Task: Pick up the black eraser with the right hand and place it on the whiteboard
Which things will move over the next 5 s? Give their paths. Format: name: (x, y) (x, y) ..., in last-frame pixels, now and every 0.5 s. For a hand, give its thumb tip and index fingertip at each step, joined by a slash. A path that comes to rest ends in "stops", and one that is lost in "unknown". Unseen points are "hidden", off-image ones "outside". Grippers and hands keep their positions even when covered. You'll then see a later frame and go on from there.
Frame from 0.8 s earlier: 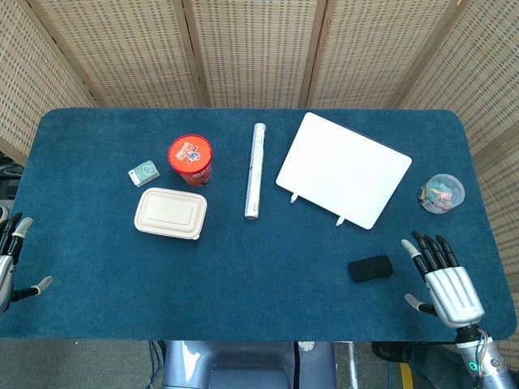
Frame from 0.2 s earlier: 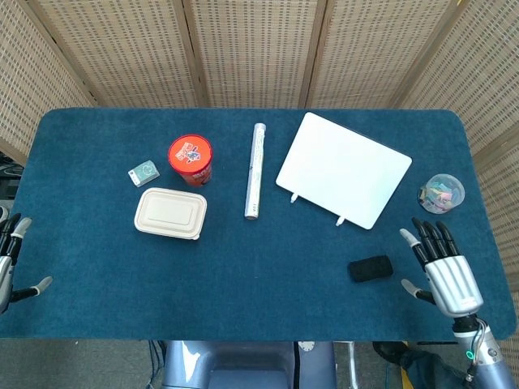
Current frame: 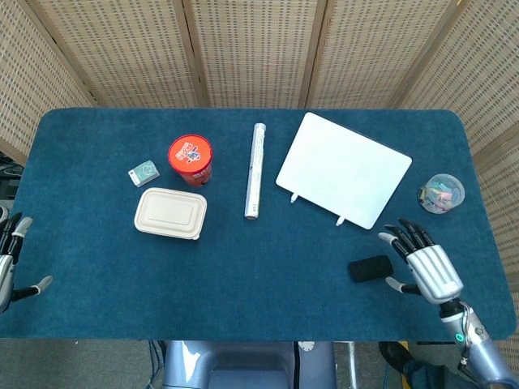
black eraser: (371, 268) (371, 268) (371, 268) (372, 267) (369, 259) (361, 227) (358, 185) (357, 169) (355, 161) stops
right robot hand: (387, 279)/(379, 234) (376, 286)/(359, 251) (369, 287)/(353, 256) (365, 283)/(355, 260) (360, 274)/(356, 257) (353, 242)/(348, 228) (347, 197)/(340, 181) (342, 178)/(337, 159) (341, 174)/(337, 149) (345, 177)/(332, 135) (357, 194)/(341, 143)

